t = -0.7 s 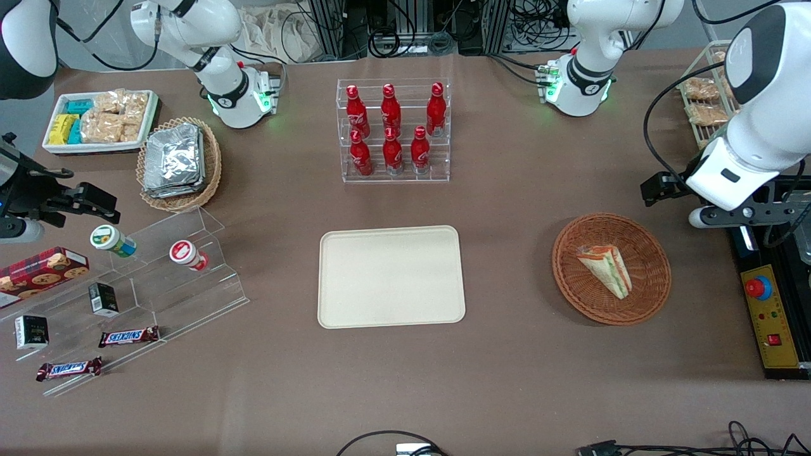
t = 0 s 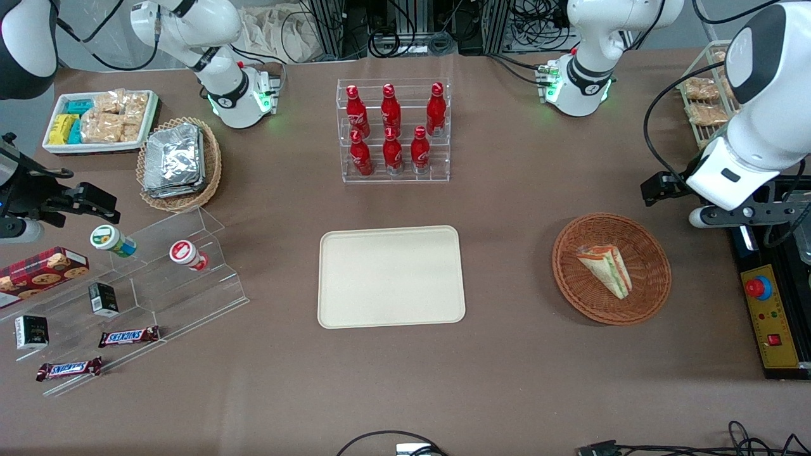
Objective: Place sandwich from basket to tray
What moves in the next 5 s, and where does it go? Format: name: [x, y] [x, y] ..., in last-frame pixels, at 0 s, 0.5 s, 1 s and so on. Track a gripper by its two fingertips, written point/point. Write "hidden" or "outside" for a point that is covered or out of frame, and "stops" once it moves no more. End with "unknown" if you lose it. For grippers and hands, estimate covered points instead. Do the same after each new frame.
wrapped triangular sandwich: [607, 269] [607, 269] [607, 269] [607, 269] [607, 269] [607, 269] [612, 267] [622, 258] [579, 258] [528, 257] hidden
gripper: [649, 202]/[699, 198] [667, 204]/[716, 197] [648, 226]/[687, 208] [622, 253]/[654, 231] [605, 272]/[633, 250] [595, 273]/[619, 253] [607, 265]/[618, 258] [626, 248]/[634, 248] [581, 246]/[590, 248] [502, 256]/[511, 256] [456, 267]/[464, 267]

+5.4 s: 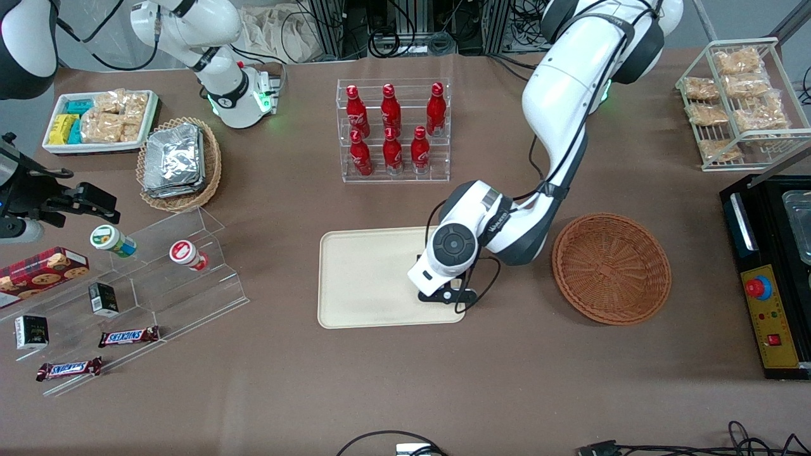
gripper: [441, 266]/[448, 266] [440, 267]/[447, 267] [430, 269]/[459, 270] [438, 269]/[476, 268] [516, 228]/[563, 220] [590, 204]/[641, 193] [644, 202]/[695, 192] [684, 195]/[735, 189] [677, 190]/[728, 185] [676, 191]/[728, 191] [676, 191]/[728, 192]

